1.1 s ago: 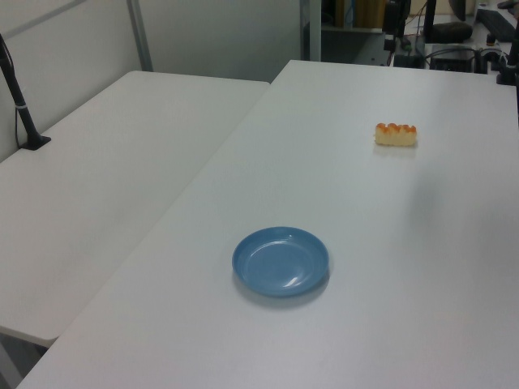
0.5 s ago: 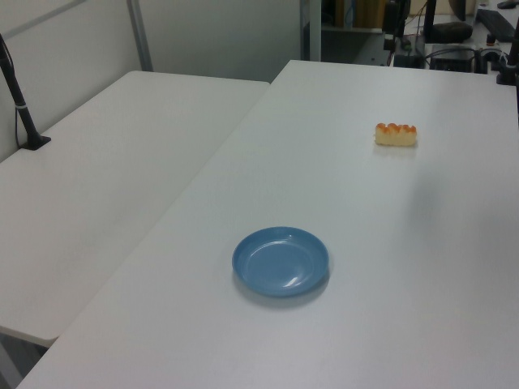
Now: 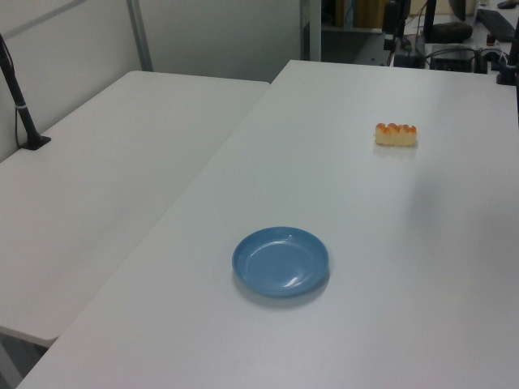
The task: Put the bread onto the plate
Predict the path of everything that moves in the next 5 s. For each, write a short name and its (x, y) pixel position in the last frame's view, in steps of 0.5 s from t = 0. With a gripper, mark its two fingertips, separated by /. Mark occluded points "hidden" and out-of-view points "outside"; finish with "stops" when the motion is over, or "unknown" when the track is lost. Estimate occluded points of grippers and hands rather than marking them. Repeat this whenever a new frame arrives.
toasted bread loaf: (396, 135) (396, 135) (396, 135) (396, 135) (396, 135) (396, 135) (396, 135) (396, 135) (396, 135) (392, 134) (376, 123)
gripper: (398, 39)/(388, 51) (398, 39)/(388, 51) (398, 38)/(389, 51) (398, 40)/(389, 54) (402, 39)/(395, 55) (414, 42)/(412, 57) (410, 87)/(407, 103) (401, 110)/(397, 127) (399, 126)/(396, 142) (397, 133)/(395, 140) (381, 122)/(377, 130)

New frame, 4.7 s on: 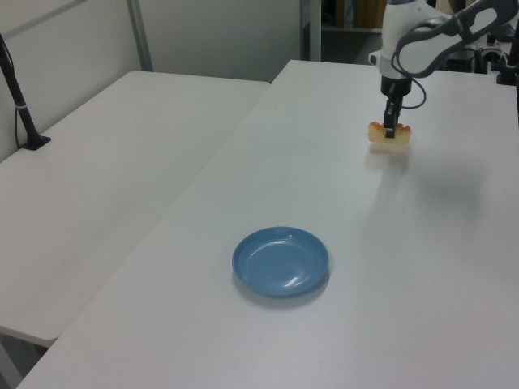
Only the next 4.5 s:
toasted bread loaf: (389, 133) (364, 119) (336, 169) (308, 215) (279, 239) (275, 260) (273, 267) (271, 271) stops
gripper: (392, 130)/(390, 138) (369, 113)/(363, 120) (345, 146)/(337, 154) (316, 212)/(307, 222) (286, 234)/(277, 244) (284, 246)/(271, 262) (289, 232)/(269, 256) (330, 127)/(306, 144) (386, 41)/(363, 56) (411, 20)/(396, 36)

